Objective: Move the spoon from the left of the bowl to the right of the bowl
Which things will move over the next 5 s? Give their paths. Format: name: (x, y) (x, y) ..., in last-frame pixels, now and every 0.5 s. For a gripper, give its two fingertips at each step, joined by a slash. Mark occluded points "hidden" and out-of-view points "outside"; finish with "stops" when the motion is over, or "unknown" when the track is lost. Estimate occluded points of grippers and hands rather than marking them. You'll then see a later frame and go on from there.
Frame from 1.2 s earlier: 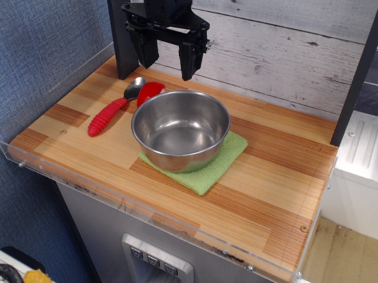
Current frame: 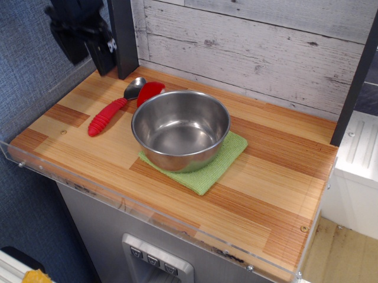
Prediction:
red-handled spoon: (117, 106) (117, 106) (117, 106) (117, 106) (117, 106) (145, 84) (174, 63) (202, 42) (250, 73) (275, 108) (285, 136)
black robot gripper: (76, 63)/(105, 74) (85, 82)/(114, 93) (78, 93)/(108, 106) (76, 111)/(109, 123) (83, 124)/(108, 132) (113, 109)/(138, 115) (143, 93)/(168, 99) (172, 77)/(197, 82) (219, 111)/(249, 115) (245, 143)/(276, 148) (256, 167)/(285, 174)

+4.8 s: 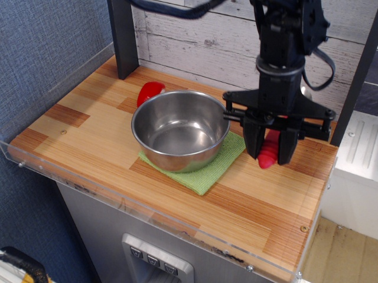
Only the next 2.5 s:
red-handled spoon: (283, 126) (286, 149) (289, 159) (290, 165) stops
black robot gripper: (253, 157)/(283, 164) (259, 179)/(287, 187) (261, 187)/(289, 196) (261, 193)/(291, 202) (253, 190)/(298, 207) (250, 158)/(303, 178)

